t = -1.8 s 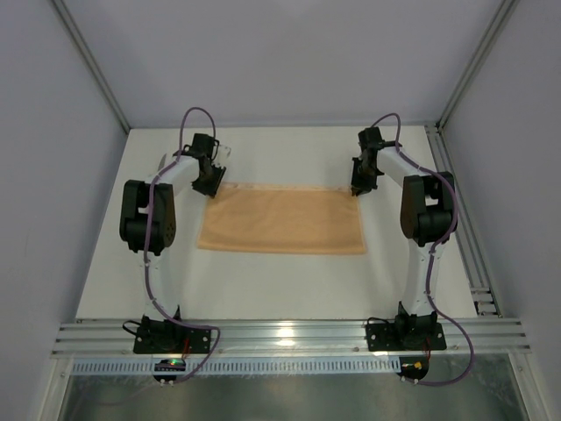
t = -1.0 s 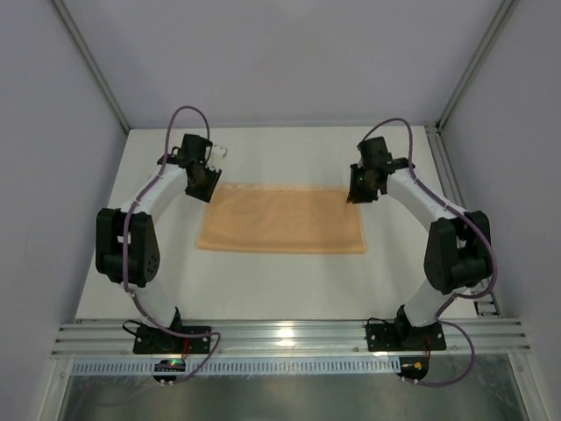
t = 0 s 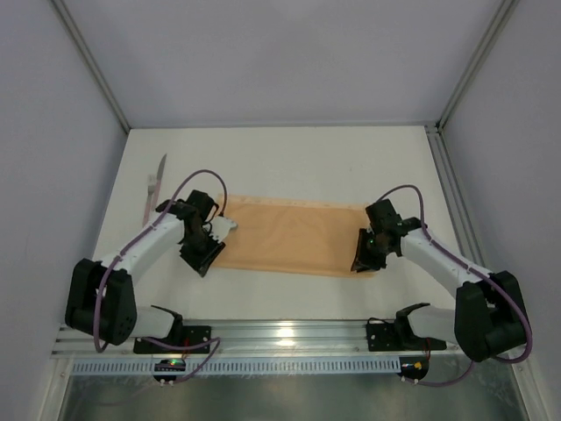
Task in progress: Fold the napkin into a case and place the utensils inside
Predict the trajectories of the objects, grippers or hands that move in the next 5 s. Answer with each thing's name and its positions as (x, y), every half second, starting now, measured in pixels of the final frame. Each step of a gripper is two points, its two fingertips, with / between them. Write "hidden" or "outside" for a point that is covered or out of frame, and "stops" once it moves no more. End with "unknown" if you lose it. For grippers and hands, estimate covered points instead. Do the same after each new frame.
robot's left gripper: (198, 269)/(204, 275) (209, 197)/(218, 200) (215, 197)/(222, 199) (216, 202)/(223, 203) (220, 204)/(223, 204) (220, 205)/(222, 206) (220, 204)/(222, 205) (219, 206)/(223, 207) (220, 204)/(224, 205) (220, 203)/(224, 204) (218, 207)/(222, 209)
robot's right gripper: (352, 268)/(356, 269) (366, 201)/(371, 202) (364, 206)/(368, 206) (363, 209)/(367, 210) (363, 211)/(367, 212) stops

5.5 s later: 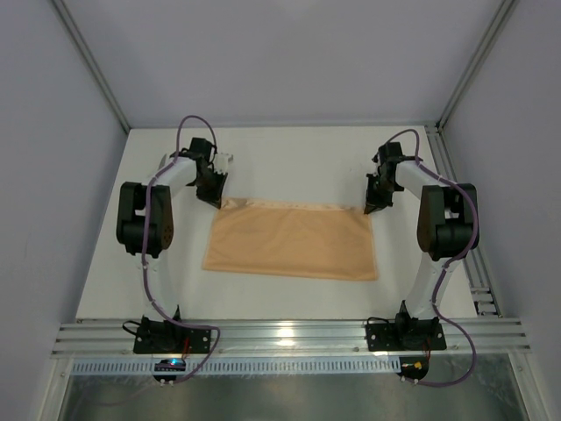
robot's left gripper: (221, 207)/(221, 207) (219, 204)/(219, 204) (220, 194)/(220, 194) (224, 193)/(224, 193) (226, 190)/(226, 190) (226, 197)/(226, 197) (224, 201)/(224, 201) (222, 204)/(222, 204) (219, 204)/(219, 204) (222, 192)/(222, 192) (225, 195)/(225, 195)
robot's right gripper: (366, 213)/(366, 213) (367, 210)/(367, 210) (370, 206)/(370, 206) (370, 211)/(370, 211) (371, 208)/(371, 208) (369, 202)/(376, 204) (322, 182)/(323, 182) (302, 194)/(302, 194) (295, 207)/(295, 207) (297, 208)/(297, 208) (340, 183)/(347, 184)

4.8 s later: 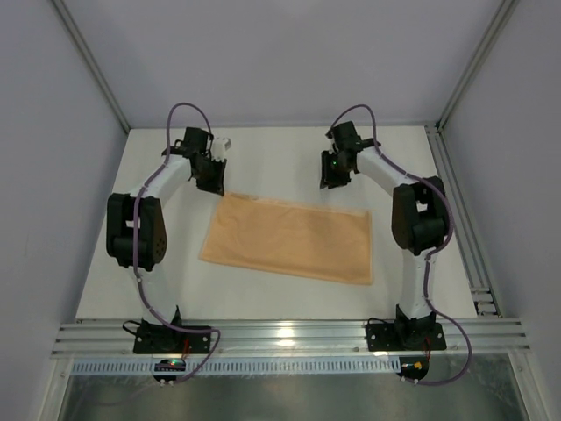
robot's right gripper: (322, 188)/(328, 188) (358, 210)/(365, 210) (363, 214)/(374, 214) (363, 217)/(370, 217) stops

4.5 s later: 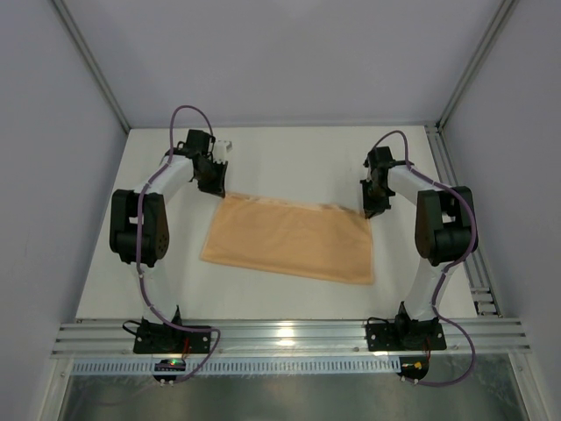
orange cloth napkin: (293, 239) (293, 239) (293, 239) (296, 234) (298, 229) (297, 224) stops
robot's left gripper: (225, 196)/(225, 196) (224, 196)/(224, 196) (224, 196)/(224, 196) (224, 195)/(224, 195) (227, 181)/(227, 181) (229, 186)/(229, 186) (227, 181)/(232, 182) (222, 179)/(222, 179) (217, 238)/(217, 238) (215, 239)/(215, 239) (220, 224)/(220, 224)
robot's right gripper: (367, 217)/(368, 217) (367, 216)/(370, 216) (367, 217)/(367, 217) (372, 207)/(372, 207) (376, 204)/(376, 204) (374, 204)/(374, 204) (371, 199)/(377, 200) (360, 205)/(361, 205) (340, 261)/(340, 261) (364, 259)/(364, 259) (322, 227)/(322, 227)

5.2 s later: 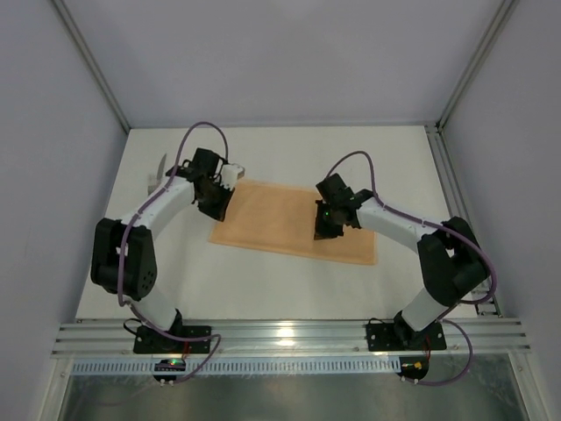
orange cloth napkin: (297, 222) (297, 222) (297, 222) (297, 222) (297, 222) (300, 221) (304, 223) (307, 224) (293, 222) (280, 221) (276, 221)
robot's left gripper: (223, 220)/(223, 220) (218, 240)/(218, 240) (216, 231)/(218, 232) (210, 225)/(214, 227) (211, 229)/(215, 230) (213, 231)/(217, 232) (225, 234)/(229, 236) (230, 239)/(232, 239) stops
robot's right gripper: (316, 238)/(316, 238) (341, 256)/(341, 256) (369, 219)/(374, 222) (367, 265)/(379, 273) (367, 265)/(371, 268) (378, 260)/(378, 260) (397, 245)/(397, 245) (361, 229)/(361, 229) (289, 225)/(289, 225) (255, 229)/(255, 229) (234, 240)/(234, 240)

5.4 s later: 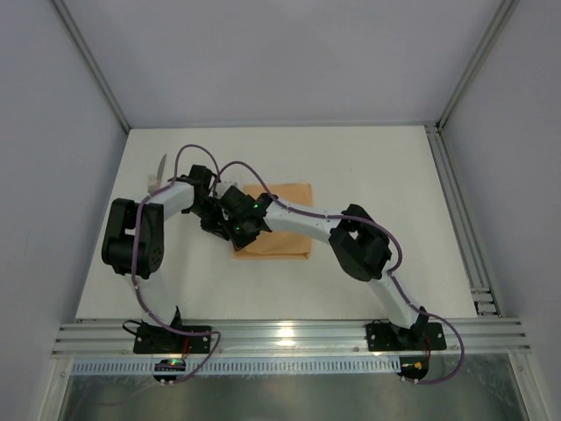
orange cloth napkin: (273, 222) (271, 223) (271, 223) (271, 224) (272, 224) (273, 224) (274, 230) (276, 245) stops
robot's left gripper: (229, 239)/(229, 239) (222, 236)/(222, 236) (208, 225)/(211, 225) (232, 240)/(238, 243) (231, 248)/(236, 250) (234, 256)/(234, 256) (234, 257)/(234, 257) (224, 269)/(229, 274) (235, 226)/(240, 229) (248, 203)/(254, 206) (254, 198)/(261, 199)
robot's right gripper: (237, 250)/(237, 250) (232, 255)/(236, 252) (223, 236)/(240, 225) (296, 251)/(303, 250) (304, 252)/(312, 252) (311, 254)/(312, 254) (312, 259)/(312, 259) (309, 287)/(317, 286) (322, 233)/(333, 235) (323, 230)/(330, 231) (321, 230)/(326, 231)

